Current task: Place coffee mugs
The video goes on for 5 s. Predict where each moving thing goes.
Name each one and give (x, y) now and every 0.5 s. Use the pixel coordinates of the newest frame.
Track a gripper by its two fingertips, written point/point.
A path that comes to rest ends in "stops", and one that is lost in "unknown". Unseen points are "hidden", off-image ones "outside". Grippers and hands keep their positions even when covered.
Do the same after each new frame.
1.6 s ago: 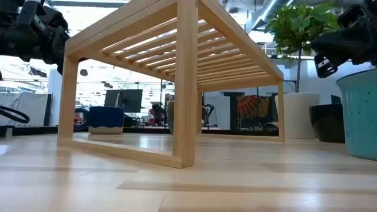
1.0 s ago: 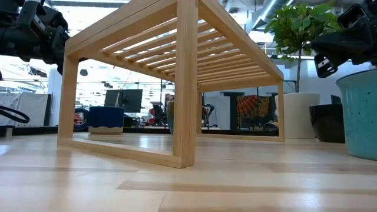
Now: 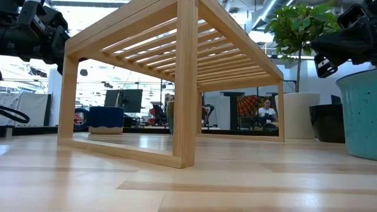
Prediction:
dark blue mug with ring handle: (102, 120) (102, 120) (102, 120) (102, 120) (102, 120) (102, 120) (102, 120) (103, 109) (110, 57) (107, 28) (104, 6)
robot's left gripper: (105, 53)/(105, 53) (105, 53)/(105, 53) (105, 51)/(105, 51) (113, 36)/(114, 31) (120, 80)/(128, 75) (117, 95)/(124, 93) (112, 109)/(118, 108) (110, 109)/(111, 109) (123, 42)/(123, 42) outside outside

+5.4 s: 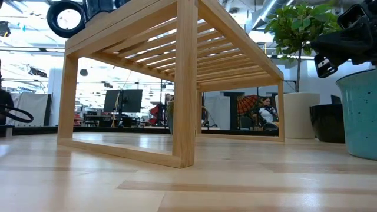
robot's left gripper: (119, 1)/outside outside outside outside (159, 62)/(165, 59) (154, 92)/(161, 90) (159, 87)/(165, 85) (159, 86)/(165, 84) (158, 88)/(164, 85) (159, 102)/(165, 100) (156, 102)/(163, 100)

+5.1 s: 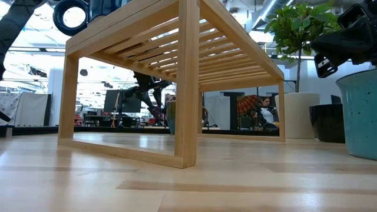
dark blue mug with ring handle: (105, 12) (105, 12) (105, 12) (105, 12) (105, 12) (105, 12) (105, 12) (105, 12) (101, 9) (98, 6) (97, 6)
green glazed mug: (184, 118) (184, 118) (184, 118) (184, 118) (184, 118) (186, 118) (192, 118) (192, 118) (189, 117) (182, 105) (174, 78)
slatted wooden rack: (178, 78) (178, 78) (178, 78) (178, 78) (178, 78) (178, 78) (177, 78) (177, 78) (174, 78) (171, 78) (170, 78)
robot's left gripper: (156, 102)/(163, 100) (157, 101)/(163, 100) (157, 101)/(163, 99) (157, 101)/(163, 99) (160, 106)/(166, 104) (170, 99)/(176, 97) (177, 89)/(183, 87) (174, 97)/(181, 95) (178, 99)/(180, 98) (174, 88)/(174, 88) (172, 30)/(172, 30)

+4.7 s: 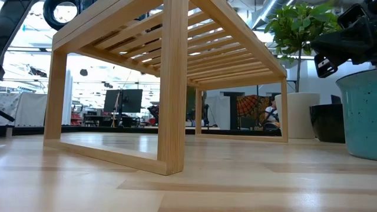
green glazed mug: (179, 97) (170, 66) (161, 36) (155, 20) (153, 25) stops
robot's left gripper: (176, 73)/(176, 73) (167, 4)/(167, 4) outside (178, 6)/(178, 6) (177, 18)/(177, 18) (175, 23)/(175, 22) (175, 22)/(175, 17) (171, 2)/outside outside outside outside
robot's right gripper: (317, 41)/(311, 45) (317, 41)/(311, 45) (317, 41)/(311, 45) (317, 41)/(311, 45) (317, 41)/(311, 45) (317, 41)/(311, 45) (317, 41)/(311, 45) (317, 41)/(311, 45) (317, 41)/(311, 45) (317, 41)/(311, 45) outside

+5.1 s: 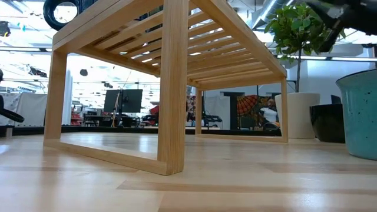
black mug: (333, 123) (333, 123) (333, 123) (333, 123) (333, 123) (333, 123) (333, 123) (340, 121) (335, 92) (294, 31) (258, 20)
robot's right gripper: outside outside (284, 15)/(286, 19) (325, 71)/(339, 73) (335, 84)/(348, 84) (345, 104)/(351, 101) (335, 113)/(339, 109) (345, 112)/(345, 111) (339, 79)/(339, 79) (290, 11)/(290, 12) (233, 21)/(233, 21)

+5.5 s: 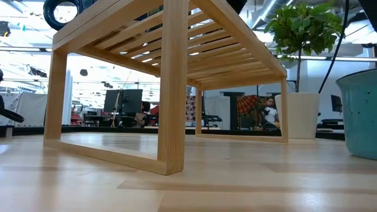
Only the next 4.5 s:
black mug: (223, 9) (219, 14) (216, 19) (214, 21) stops
teal speckled mug: (372, 114) (372, 114) (372, 114) (372, 114) (372, 114) (372, 114) (372, 114) (372, 114) (373, 114) (369, 27)
robot's right gripper: (223, 40)/(223, 41) (217, 38)/(217, 40) (218, 34)/(217, 38) (234, 6)/(235, 14) (265, 3)/(268, 17) (280, 2)/(285, 21) outside outside outside outside

